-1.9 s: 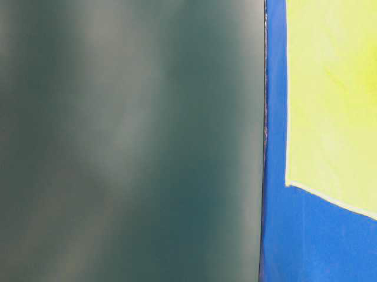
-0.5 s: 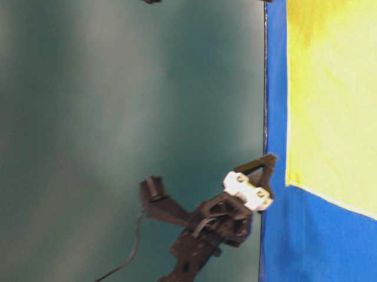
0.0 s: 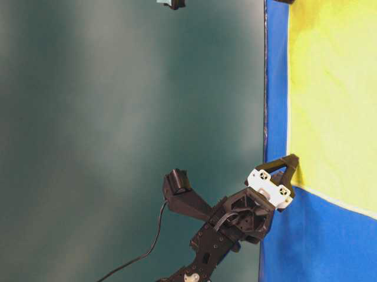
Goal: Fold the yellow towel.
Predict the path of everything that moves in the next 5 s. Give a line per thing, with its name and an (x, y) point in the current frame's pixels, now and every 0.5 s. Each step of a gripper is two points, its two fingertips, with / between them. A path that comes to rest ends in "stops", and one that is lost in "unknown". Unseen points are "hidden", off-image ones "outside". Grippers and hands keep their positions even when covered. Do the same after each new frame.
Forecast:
yellow towel: (337, 97) (337, 97) (324, 97) (330, 99) (346, 101) (353, 102) (353, 103) (352, 103) (352, 103) (352, 103) (322, 103)
left gripper: (297, 157)/(293, 155) (293, 163)/(290, 162) (262, 163)/(259, 160) (282, 172)/(278, 169) (338, 177)/(333, 172) (367, 188)/(361, 181) (374, 194)/(354, 187) (366, 191)/(348, 185) (355, 186)/(343, 181) (344, 181)/(339, 178) (299, 186)/(295, 182)
right gripper: (293, 2)/(289, 1) (292, 1)/(289, 0) (259, 1)/(256, 0) outside outside outside outside outside outside outside outside

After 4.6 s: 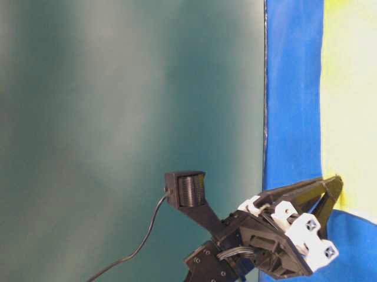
yellow towel: (352, 103) (313, 103) (274, 103) (259, 99) (258, 90) (272, 70) (282, 33) (307, 37) (334, 92) (336, 97) (339, 91)
left gripper: (342, 180)/(338, 177) (287, 187)/(284, 183) (233, 194)/(229, 190) (212, 179)/(206, 174) (206, 129)/(199, 122) (216, 60)/(208, 53) (221, 41)/(213, 34) outside (340, 109)/(325, 104) (343, 118)/(311, 120) (324, 140)/(283, 133)
right gripper: outside outside outside outside (185, 17)/(182, 17) (180, 68)/(177, 70) (181, 74)/(178, 76) outside (237, 114)/(234, 117) (240, 126)/(237, 129) (229, 129)/(226, 131)

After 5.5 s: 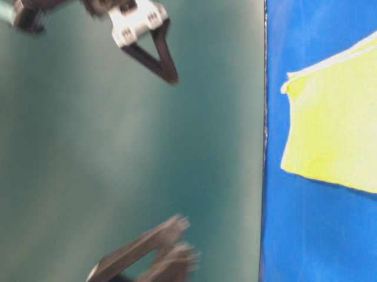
yellow towel: (340, 120) (340, 120) (340, 120) (340, 120) (340, 120) (338, 120) (329, 119) (319, 118) (324, 114) (346, 111) (356, 110)
left gripper: (196, 254)/(185, 220) (175, 256)/(167, 234) (153, 258)/(148, 247) (195, 227)/(191, 220) (254, 186)/(250, 182) (297, 155)/(293, 152) (280, 155)/(276, 152) (263, 155)/(259, 152) (295, 160)/(290, 155) (351, 166)/(345, 159) (375, 168)/(355, 165)
right gripper: (177, 80)/(173, 82) (168, 57)/(164, 59) (159, 33)/(154, 35) (201, 44)/(197, 47) (257, 65)/(254, 68) (298, 80)/(295, 84) (282, 76)/(279, 80) (265, 73)/(262, 76) (285, 59)/(282, 63) (333, 50)/(328, 54) (366, 46)/(337, 48)

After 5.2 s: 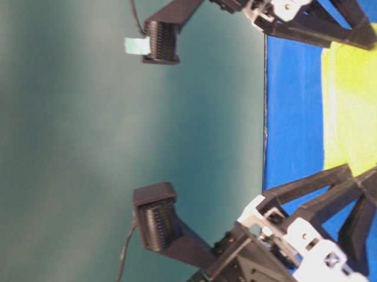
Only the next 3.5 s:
left gripper: (376, 169)/(349, 167) (281, 231)/(263, 214) outside outside outside outside outside outside

